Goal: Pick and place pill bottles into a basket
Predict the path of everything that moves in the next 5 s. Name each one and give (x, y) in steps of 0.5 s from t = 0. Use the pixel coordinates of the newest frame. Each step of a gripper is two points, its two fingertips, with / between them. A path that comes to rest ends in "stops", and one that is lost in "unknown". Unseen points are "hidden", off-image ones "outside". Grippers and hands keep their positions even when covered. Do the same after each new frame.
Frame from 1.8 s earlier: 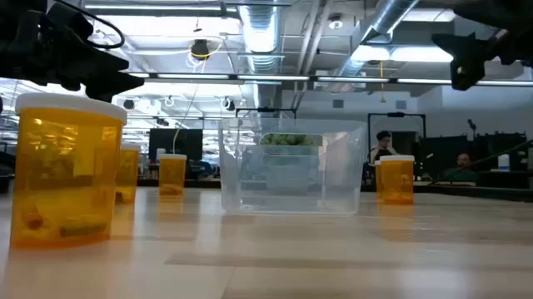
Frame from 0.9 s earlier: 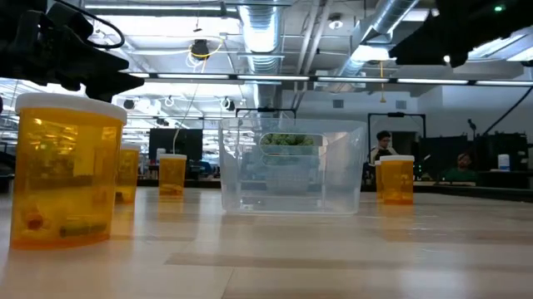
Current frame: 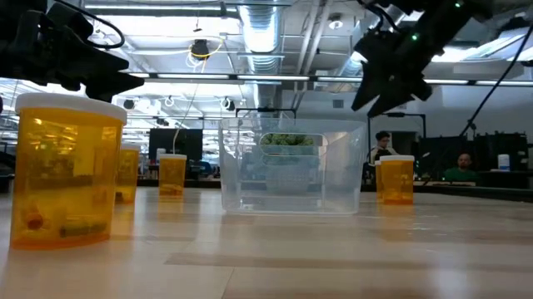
orange pill bottle with white cap: (389, 181) (389, 181) (389, 181) (389, 181) (387, 181) (363, 145) (318, 73) (315, 78) (312, 118) (312, 150) (311, 176)
clear plastic basket: (291, 166) (291, 166) (291, 166) (291, 166) (291, 166) (291, 166) (291, 166) (291, 166) (291, 166) (299, 167) (305, 167)
robot's right gripper: (354, 109)/(368, 116) (373, 142)/(392, 146) (376, 164)/(395, 164) (375, 171)/(392, 170) (379, 171)/(390, 171) (363, 150)/(374, 154) (314, 46)/(320, 64) (316, 62)/(316, 79) (313, 106)/(312, 116) (313, 151)/(312, 156) (310, 152)/(309, 158)

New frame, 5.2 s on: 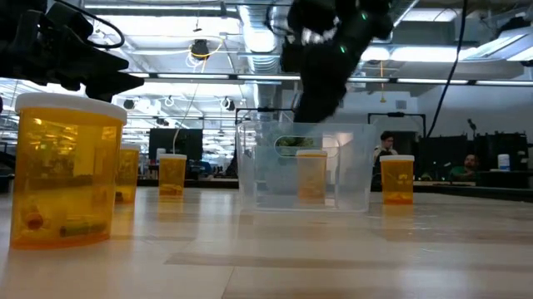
robot's right gripper: (297, 128)/(296, 136) (325, 72)/(320, 83) (387, 114)/(377, 121) (395, 132)/(383, 137) (408, 148)/(395, 153) (403, 149)/(390, 155) (404, 143)/(389, 153) (405, 148)/(387, 153) (411, 186)/(389, 185) (394, 178)/(378, 178) (396, 179)/(384, 179)

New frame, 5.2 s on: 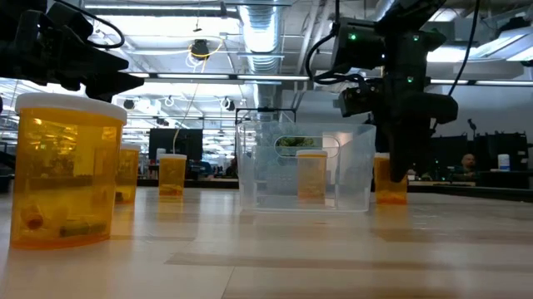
orange pill bottle with white cap: (391, 178) (378, 142) (350, 79) (340, 101) (330, 129) (321, 157) (320, 167) (320, 173) stops
robot's right gripper: (397, 179)/(387, 179) (383, 141)/(374, 144) (354, 74)/(346, 82) (337, 75)/(329, 87) (341, 122)/(331, 131) (327, 150)/(319, 156) (328, 159)/(320, 165) (329, 158)/(320, 166) (318, 127)/(309, 137) (349, 70)/(331, 91) (383, 9)/(357, 37)

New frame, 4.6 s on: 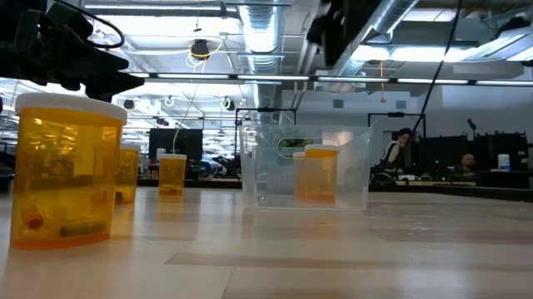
robot's right gripper: (353, 41)/(334, 66) (417, 21)/(385, 48) outside/(502, 41) outside outside outside outside outside outside outside outside

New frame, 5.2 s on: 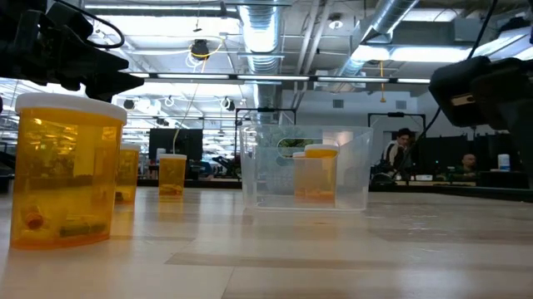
orange pill bottle with white cap: (321, 174) (321, 174) (321, 174) (321, 174) (321, 174) (321, 174) (333, 174) hidden hidden hidden hidden
orange pill bottle with white cap: hidden hidden (419, 40) (334, 83) (328, 93) (335, 153) (336, 165) (332, 174) stops
clear plastic basket: (306, 168) (306, 168) (306, 168) (306, 168) (306, 168) (306, 168) (334, 168) stops
robot's right gripper: outside outside (450, 27)/(399, 48) (325, 72)/(310, 79) (331, 88)/(318, 97) (342, 145)/(327, 149) (344, 164)/(327, 169) (347, 150)/(326, 157) (317, 111)/(299, 122) (344, 30)/(327, 53) (348, 90)/(349, 99)

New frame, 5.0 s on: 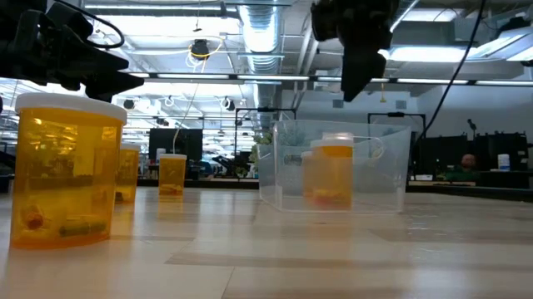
robot's right gripper: (348, 90)/(349, 99) (340, 104)/(352, 116) (331, 126)/(344, 133) (327, 43)/(331, 55) outside outside outside outside outside outside (531, 14)/(497, 35)

